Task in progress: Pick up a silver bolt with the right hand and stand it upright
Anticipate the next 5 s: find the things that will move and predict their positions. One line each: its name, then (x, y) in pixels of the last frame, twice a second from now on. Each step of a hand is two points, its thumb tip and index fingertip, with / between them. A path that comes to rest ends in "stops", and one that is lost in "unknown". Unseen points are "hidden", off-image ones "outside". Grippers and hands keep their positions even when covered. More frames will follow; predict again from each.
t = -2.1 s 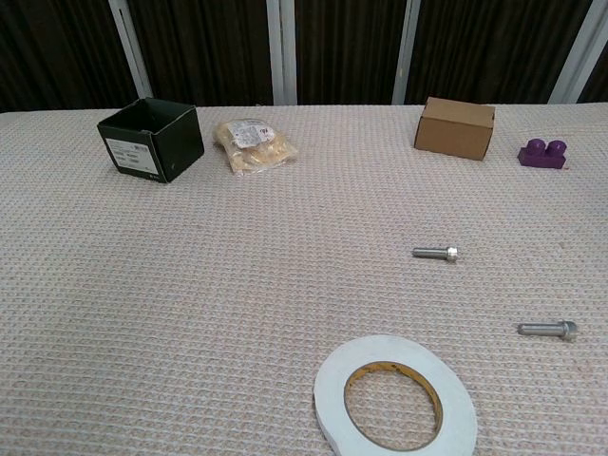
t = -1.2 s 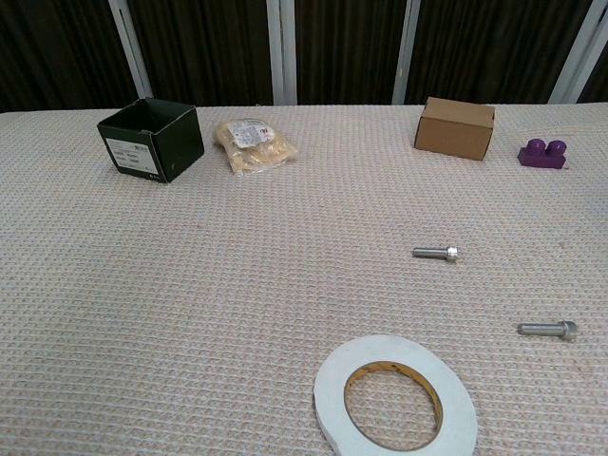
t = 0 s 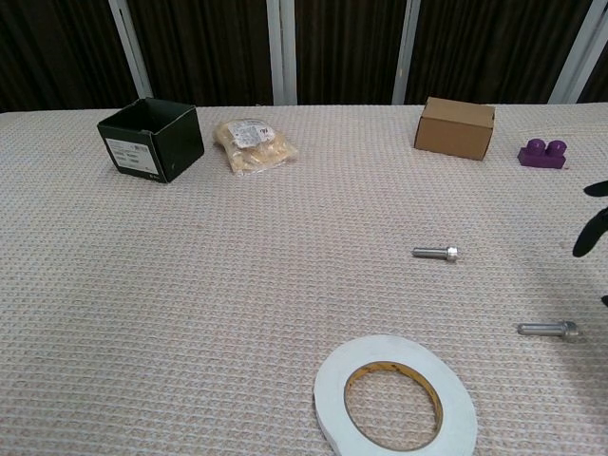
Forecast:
silver bolt: (548, 330) (548, 330) (548, 330) (548, 330) (548, 330) (548, 332) (543, 323) (537, 310) (538, 305) stops
right robot hand: (603, 299)/(577, 254) (584, 332)/(563, 294) (561, 340)/(545, 310) (538, 341)/(527, 317) (531, 342)/(525, 323) (528, 341)/(524, 325) (527, 329)/(524, 313) (530, 313)/(529, 296) (539, 304)/(538, 290) (541, 296)/(534, 271) (533, 282)/(512, 227)

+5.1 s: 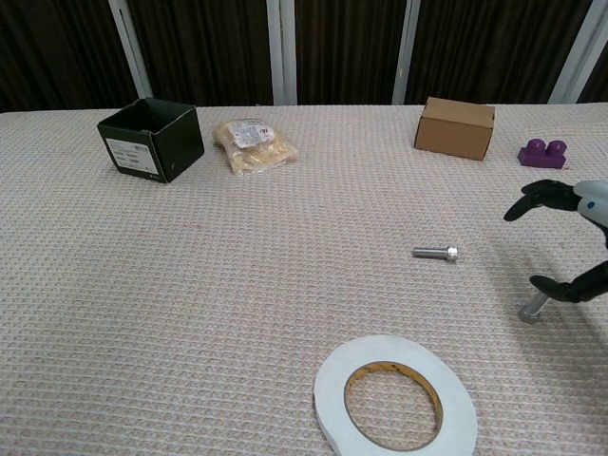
silver bolt: (435, 254) (435, 254) (435, 254) (435, 254) (435, 254) (435, 254) (435, 255) (435, 256) (427, 252) (421, 246) (413, 240)
right robot hand: (532, 279)/(507, 219) (473, 242)/(454, 189) (435, 243)/(426, 203) (433, 253)/(427, 220) (426, 260)/(423, 235) (423, 264)/(421, 245) (421, 264)/(421, 249) (420, 263)/(421, 252) (414, 256)/(415, 244) (411, 249)/(412, 236) (405, 242)/(406, 229)

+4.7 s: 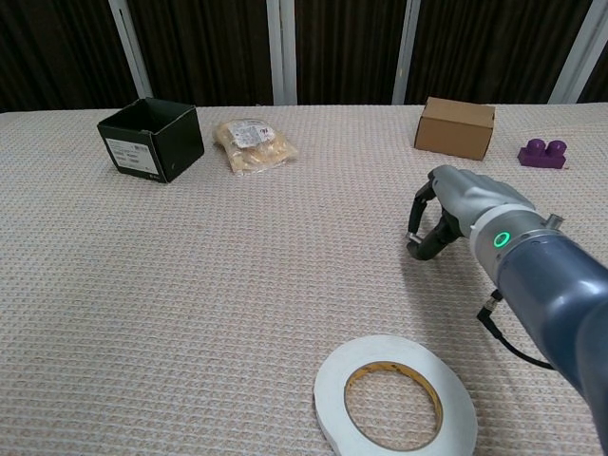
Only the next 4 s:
silver bolt: (419, 243) (408, 237) (399, 233) stops
right robot hand: (410, 245)/(411, 233) (400, 238)/(401, 225) (395, 232)/(398, 220) (395, 233)/(399, 223) (399, 236)/(400, 225) (395, 235)/(394, 203) outside outside outside

